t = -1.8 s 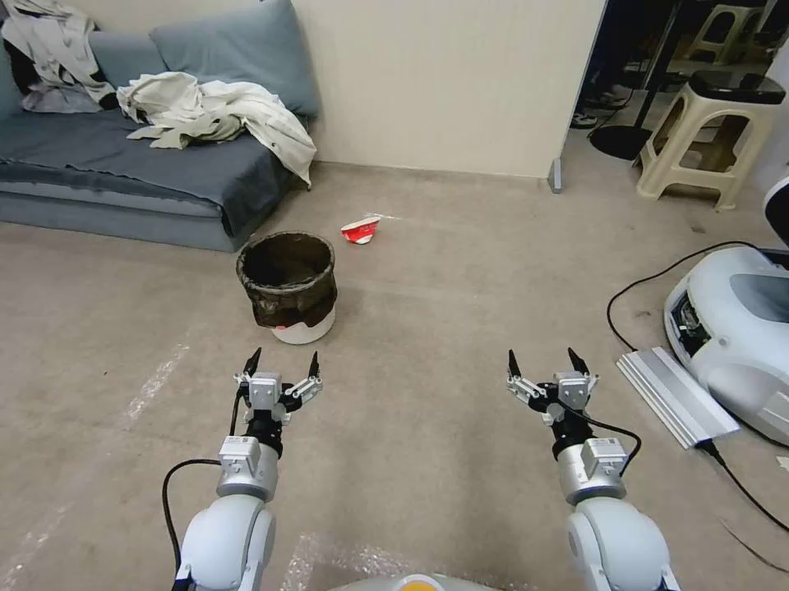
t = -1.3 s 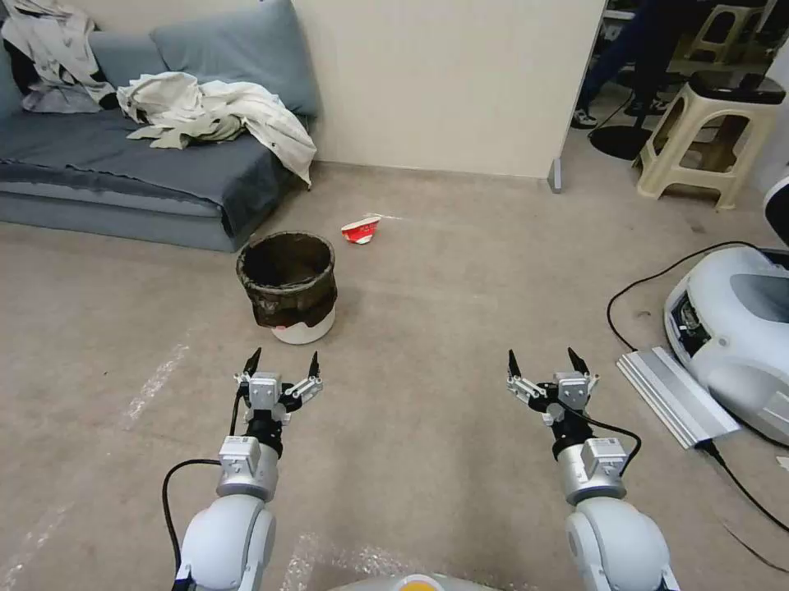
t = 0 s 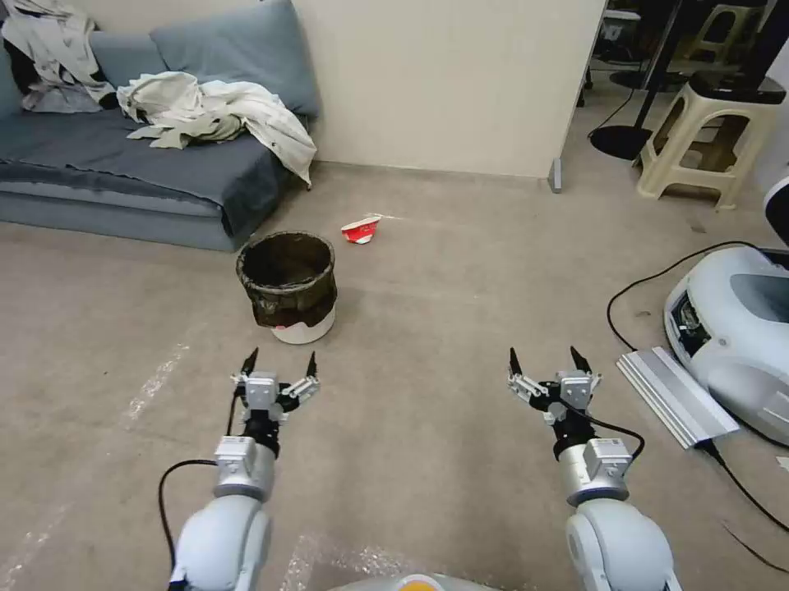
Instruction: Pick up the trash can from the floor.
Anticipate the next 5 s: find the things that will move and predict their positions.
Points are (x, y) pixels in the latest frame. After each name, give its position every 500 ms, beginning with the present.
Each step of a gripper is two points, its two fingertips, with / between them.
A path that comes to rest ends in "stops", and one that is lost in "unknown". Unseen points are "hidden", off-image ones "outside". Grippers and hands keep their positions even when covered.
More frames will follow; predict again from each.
trash can with black liner: (288, 286) (288, 286) (288, 286) (288, 286) (320, 281) (352, 276) (364, 282) (362, 294) (360, 310) (356, 332) (354, 352)
robot's left gripper: (260, 349)/(317, 352) (151, 304)/(232, 304) (131, 314)/(215, 311) (145, 321)/(226, 319) (141, 320)/(224, 318) (141, 319)/(224, 318) (146, 320)/(228, 319) (143, 320)/(225, 318) (141, 319)/(224, 318) (141, 319)/(223, 317) (149, 308)/(227, 308)
robot's right gripper: (570, 344)/(512, 346) (606, 335)/(536, 327) (588, 338)/(522, 333) (583, 335)/(519, 329) (585, 333)/(520, 327) (585, 333)/(520, 328) (580, 334)/(515, 328) (579, 334)/(514, 328) stops

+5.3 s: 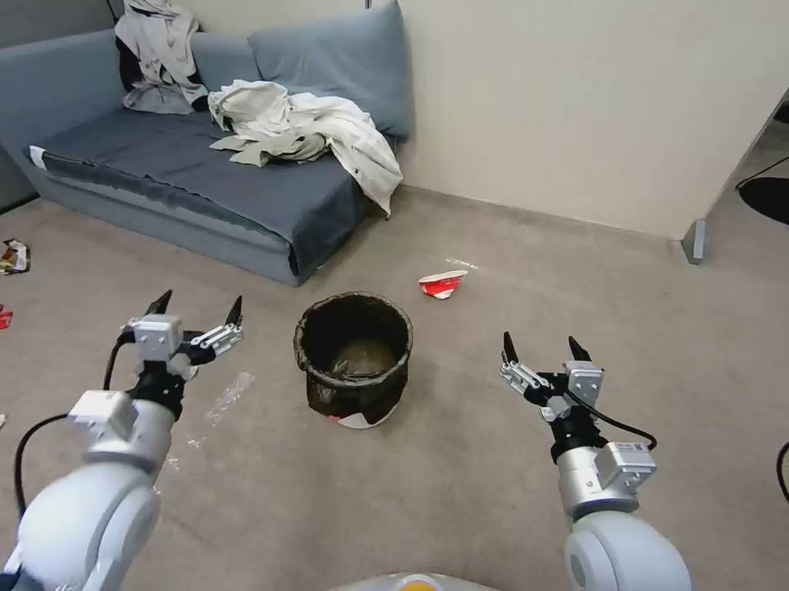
trash can with black liner: (354, 358) (354, 358) (354, 358) (354, 358) (354, 358) (354, 358) (354, 358) (359, 358) (353, 337) (336, 338) (325, 342)
robot's left gripper: (177, 290)/(246, 296) (256, 296)/(309, 300) (275, 308)/(323, 309) (282, 331)/(329, 329) (285, 343)/(330, 340) (288, 346)/(332, 342) (302, 342)/(324, 341) (309, 338)/(311, 338) (300, 309)/(302, 309) (270, 302)/(272, 302) (260, 317)/(262, 317)

